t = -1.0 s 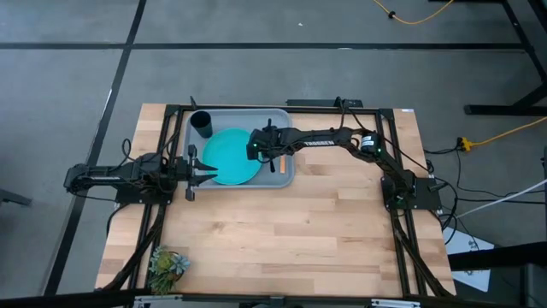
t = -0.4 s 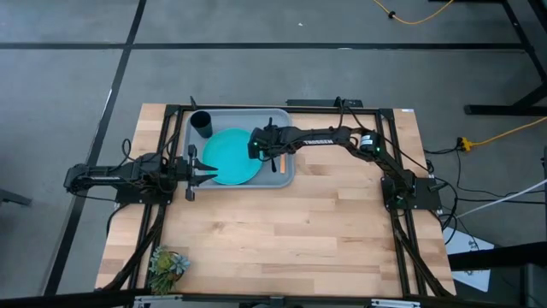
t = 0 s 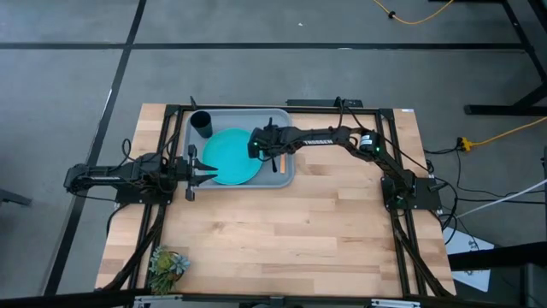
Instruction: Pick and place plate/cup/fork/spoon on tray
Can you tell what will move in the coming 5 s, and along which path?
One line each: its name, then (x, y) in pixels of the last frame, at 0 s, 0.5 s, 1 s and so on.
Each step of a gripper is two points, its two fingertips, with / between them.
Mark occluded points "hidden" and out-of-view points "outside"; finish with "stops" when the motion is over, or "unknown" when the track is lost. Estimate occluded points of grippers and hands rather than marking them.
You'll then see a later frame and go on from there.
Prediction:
robot's right gripper: (267, 150)/(267, 150) (269, 146)/(269, 146) (271, 145)/(271, 145) (271, 149)/(272, 149) (275, 160)/(275, 160) (278, 163)/(278, 163) (278, 166)/(278, 166) stops

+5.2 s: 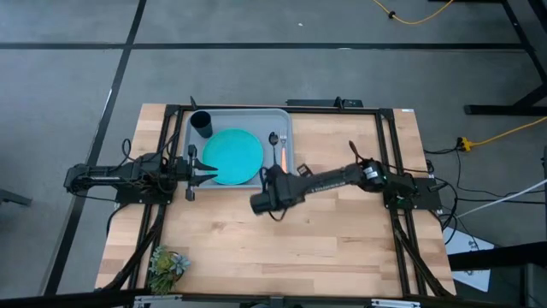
robot's right gripper: (286, 179)/(286, 179) (321, 169)/(321, 169) (348, 169)/(348, 168) (339, 193)/(339, 192) (343, 197)/(343, 197) (342, 192)/(342, 191) (340, 193)/(340, 192) (339, 190)/(339, 190) (344, 188)/(343, 187) stops

